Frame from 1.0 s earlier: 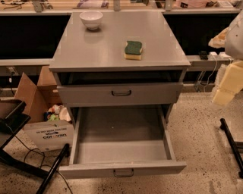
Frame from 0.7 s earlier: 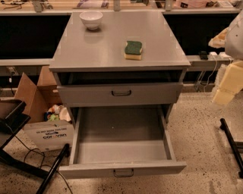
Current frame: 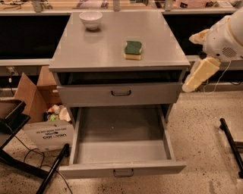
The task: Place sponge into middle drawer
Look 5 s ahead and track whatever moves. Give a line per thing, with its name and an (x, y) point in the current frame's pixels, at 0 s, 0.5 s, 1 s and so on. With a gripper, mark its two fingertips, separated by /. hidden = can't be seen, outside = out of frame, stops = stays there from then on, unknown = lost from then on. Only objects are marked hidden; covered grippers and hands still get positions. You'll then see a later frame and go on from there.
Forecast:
green and yellow sponge: (133, 50) (133, 50) (133, 50) (133, 50) (133, 50) (133, 50) (133, 50) (135, 49) (142, 50) (156, 49) (168, 60)
robot gripper: (185, 89)/(189, 39) (168, 80)/(177, 38) (153, 72)/(162, 35) (148, 69)/(160, 36) (137, 62)/(153, 36) (131, 59)/(146, 38) (127, 58)/(140, 42) (128, 57)/(140, 43) (135, 58)/(147, 43) (148, 60)/(162, 42) (158, 72)/(175, 53)

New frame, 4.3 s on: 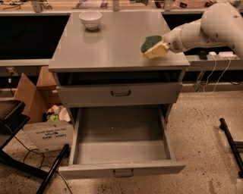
green and yellow sponge: (151, 46) (164, 57) (177, 68) (194, 95) (202, 115) (166, 124) (133, 129) (119, 128) (115, 131) stops
robot gripper: (145, 55)/(157, 39) (154, 68)/(171, 49) (164, 81)/(185, 59) (180, 108)/(202, 87) (188, 127)/(210, 109) (154, 135)/(174, 119) (123, 138)/(139, 124) (111, 135)/(125, 123) (107, 136)/(121, 126) stops

